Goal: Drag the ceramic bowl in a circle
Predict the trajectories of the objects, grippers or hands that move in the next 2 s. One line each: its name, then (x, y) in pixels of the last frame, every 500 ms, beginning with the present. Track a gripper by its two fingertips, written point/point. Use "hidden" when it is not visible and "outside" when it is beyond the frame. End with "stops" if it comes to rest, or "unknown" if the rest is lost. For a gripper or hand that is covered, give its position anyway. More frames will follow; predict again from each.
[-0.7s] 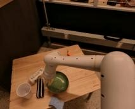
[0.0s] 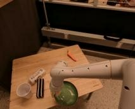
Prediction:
green ceramic bowl: (66, 94) (73, 84) (80, 74) (72, 74) (63, 74)
robot's right gripper: (56, 94)/(55, 94) (66, 82)/(65, 82) (69, 72)/(68, 72) (60, 69)/(59, 69) (52, 79)/(51, 79)

